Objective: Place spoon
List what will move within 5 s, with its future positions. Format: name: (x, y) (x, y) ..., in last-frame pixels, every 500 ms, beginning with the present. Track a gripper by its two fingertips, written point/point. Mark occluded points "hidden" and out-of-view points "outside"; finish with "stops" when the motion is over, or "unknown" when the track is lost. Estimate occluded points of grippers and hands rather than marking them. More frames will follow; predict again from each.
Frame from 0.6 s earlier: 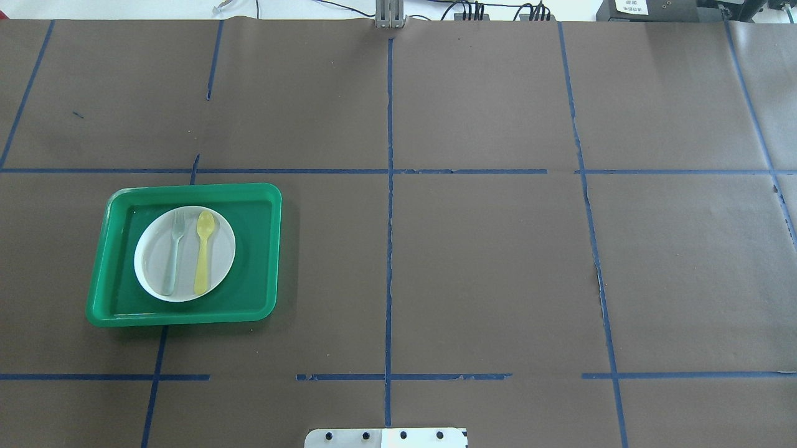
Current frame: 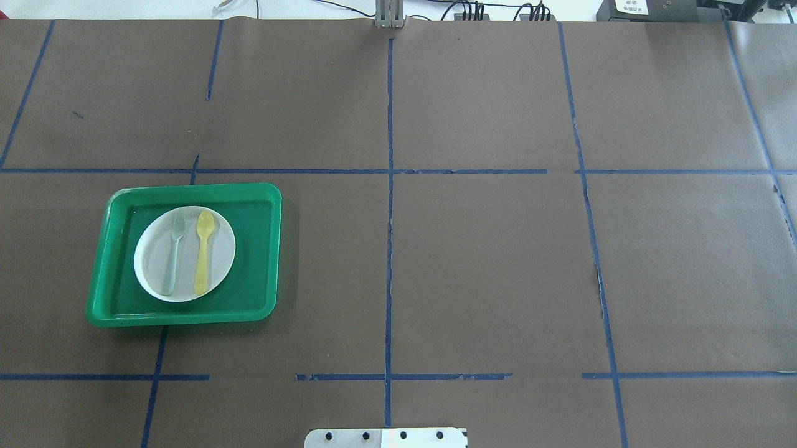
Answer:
yellow plastic spoon: (203, 251) (203, 251) (203, 251) (203, 251) (203, 251) (203, 251) (203, 251) (203, 251) (200, 246) (204, 244) (222, 249)
robot's left gripper: outside outside outside/(41, 175) (135, 209)/(183, 209) (183, 234)/(227, 233) (197, 242)/(218, 242) (195, 247)/(217, 246) (199, 247)/(214, 247) (202, 245)/(209, 245) (208, 239)/(215, 239) (243, 248)/(250, 247)

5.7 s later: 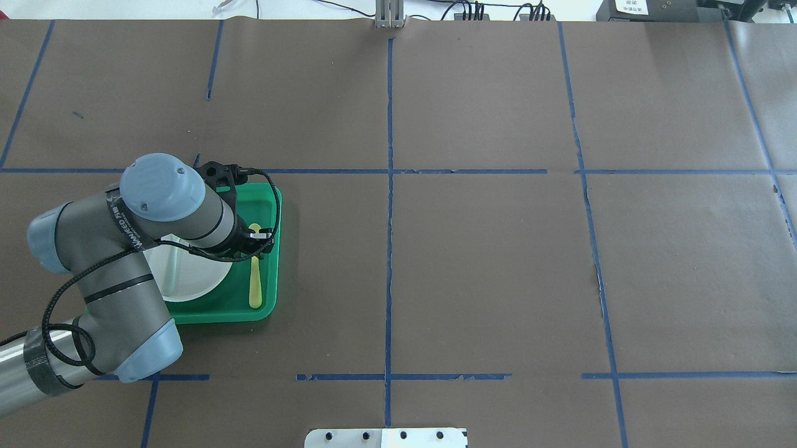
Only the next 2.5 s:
robot's left gripper: (247, 259)/(263, 257) (194, 224)/(242, 220) (30, 173)/(80, 182) outside outside outside

